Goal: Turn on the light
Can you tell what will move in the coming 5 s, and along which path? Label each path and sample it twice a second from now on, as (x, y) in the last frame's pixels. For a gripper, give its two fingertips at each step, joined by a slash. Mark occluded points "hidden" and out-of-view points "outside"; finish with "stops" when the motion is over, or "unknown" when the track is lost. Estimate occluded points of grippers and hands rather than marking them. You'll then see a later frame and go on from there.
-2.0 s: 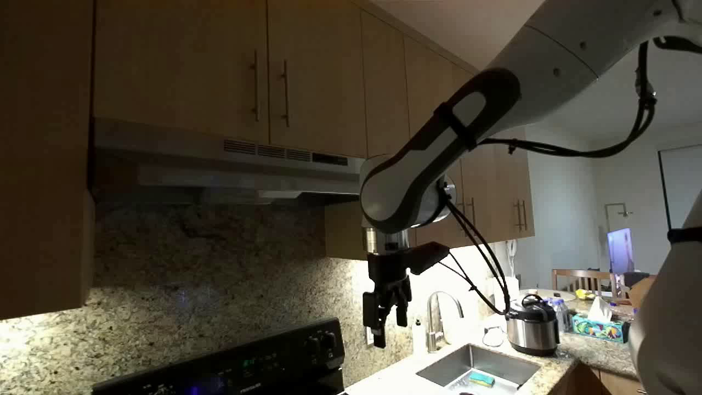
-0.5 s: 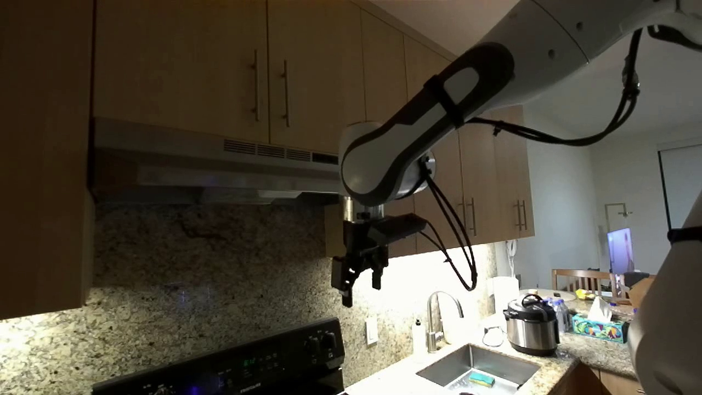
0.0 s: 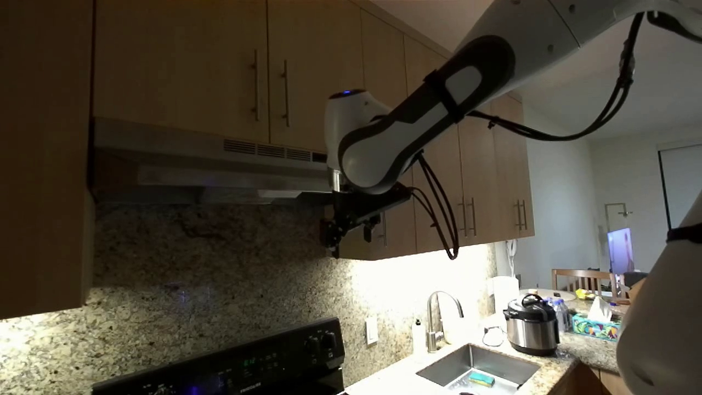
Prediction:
gripper: (366, 241)/(337, 255) (360, 202)/(330, 213) (358, 171)/(329, 177) (353, 153)/(325, 159) (353, 152)/(324, 158) (343, 131)/(315, 135) (324, 129)/(297, 130) (334, 139)/(308, 138) (344, 145)/(319, 143) stops

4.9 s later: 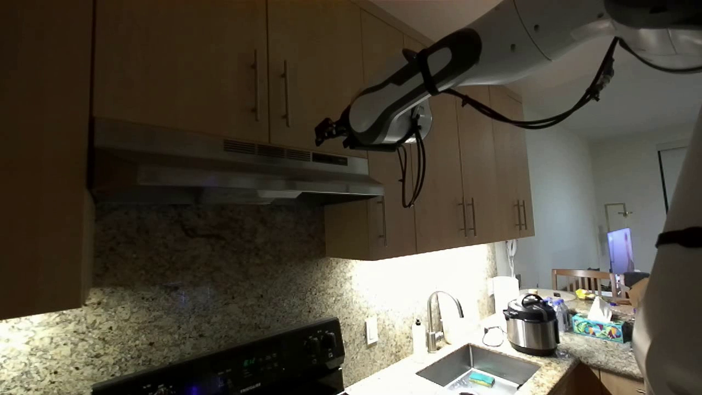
gripper: (343, 145)/(317, 143) (341, 148)/(315, 145) (335, 152)/(310, 147) (338, 152)/(314, 146) (335, 154)/(313, 146) (336, 157)/(315, 149) (334, 156)/(313, 150) (332, 157)/(312, 151) (335, 158)/(315, 153) (331, 160)/(312, 158) (327, 162)/(309, 159)

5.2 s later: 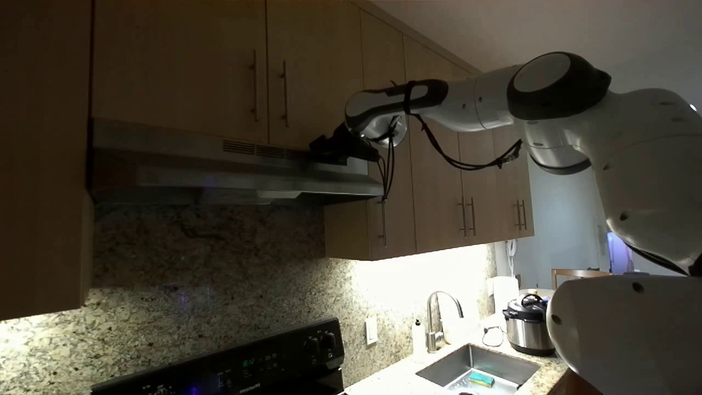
gripper: (327, 162)/(309, 159) (327, 163)/(309, 159) (323, 164)/(305, 159) (322, 164)/(304, 159) (319, 157)/(299, 151) (324, 141)/(302, 138) (327, 141)/(304, 141) (325, 145)/(302, 146) (325, 150)/(302, 151) (330, 155)/(306, 156) (343, 163)/(319, 165)

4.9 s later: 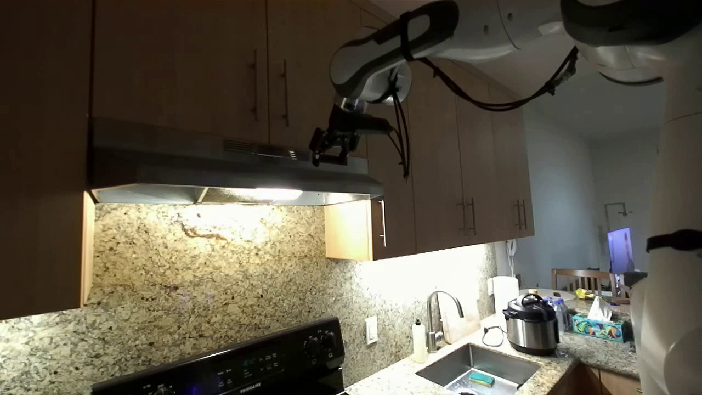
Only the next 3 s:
gripper: (340, 164)/(317, 165) (357, 166)/(333, 167) (375, 192)/(350, 192) (390, 218)/(365, 218) (390, 240)/(363, 237) (404, 264)/(377, 263) (411, 268)/(383, 269)

